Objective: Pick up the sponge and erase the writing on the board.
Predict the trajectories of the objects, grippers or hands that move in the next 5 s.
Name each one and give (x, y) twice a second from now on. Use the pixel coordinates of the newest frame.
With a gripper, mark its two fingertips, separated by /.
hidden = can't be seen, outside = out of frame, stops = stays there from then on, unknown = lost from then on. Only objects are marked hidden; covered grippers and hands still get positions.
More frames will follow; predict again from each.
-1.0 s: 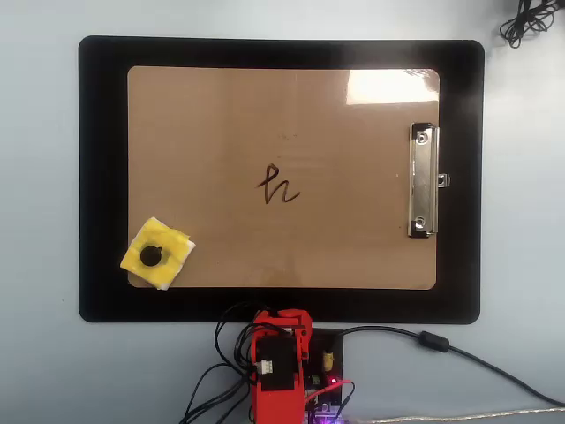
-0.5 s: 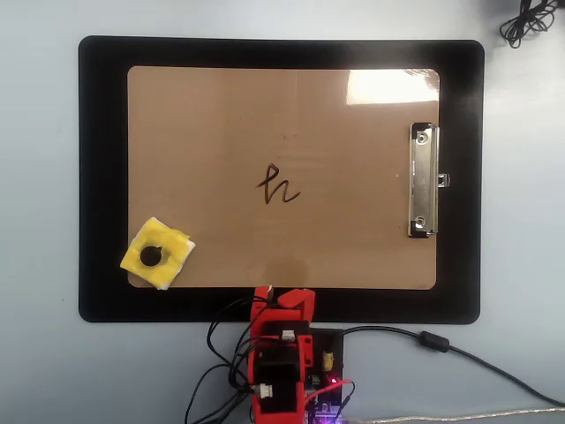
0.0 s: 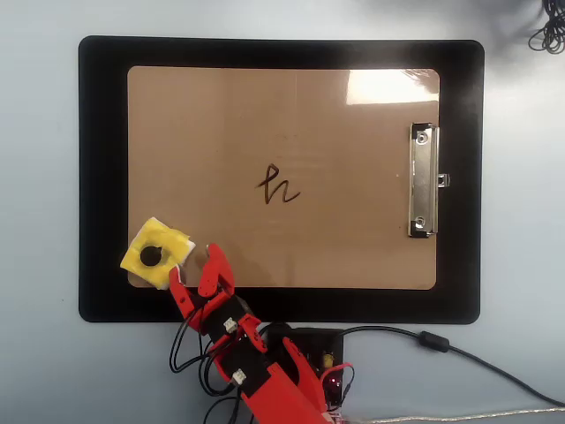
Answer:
yellow sponge with black knob: (157, 254) (157, 254) (157, 254) (192, 245) (250, 230) (296, 206) (296, 170) (286, 215) (275, 191) (264, 179) (270, 231)
red robot gripper: (176, 268)/(212, 245) (159, 265)/(191, 241) (143, 262)/(169, 238) (173, 247)/(198, 230) (235, 225)/(260, 219) (284, 195)/(310, 198) (283, 159)/(309, 162) (273, 206)/(299, 208) (263, 183)/(288, 184) (252, 172)/(277, 171) (259, 224)/(283, 224)

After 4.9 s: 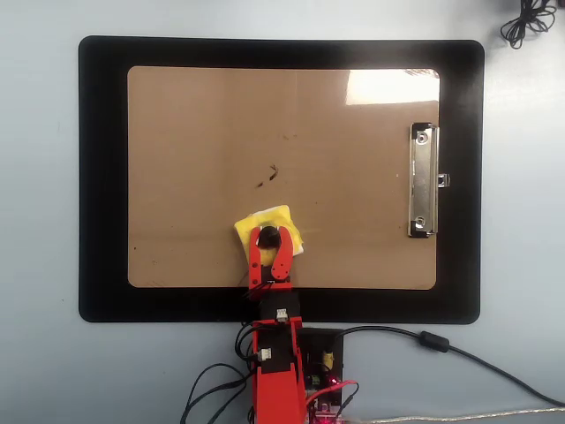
yellow sponge with black knob: (268, 235) (277, 215) (286, 194) (251, 201) (241, 150) (262, 223) (261, 176) (234, 212) (195, 229) (155, 246) (151, 241)
red robot gripper: (257, 229)/(282, 228) (266, 206)/(291, 208) (275, 184)/(300, 187) (238, 189)/(265, 191) (230, 138)/(256, 140) (252, 213)/(277, 215) (249, 165)/(275, 167) (222, 202)/(248, 200) (178, 224)/(204, 214) (135, 246)/(160, 229) (159, 263)/(192, 246)

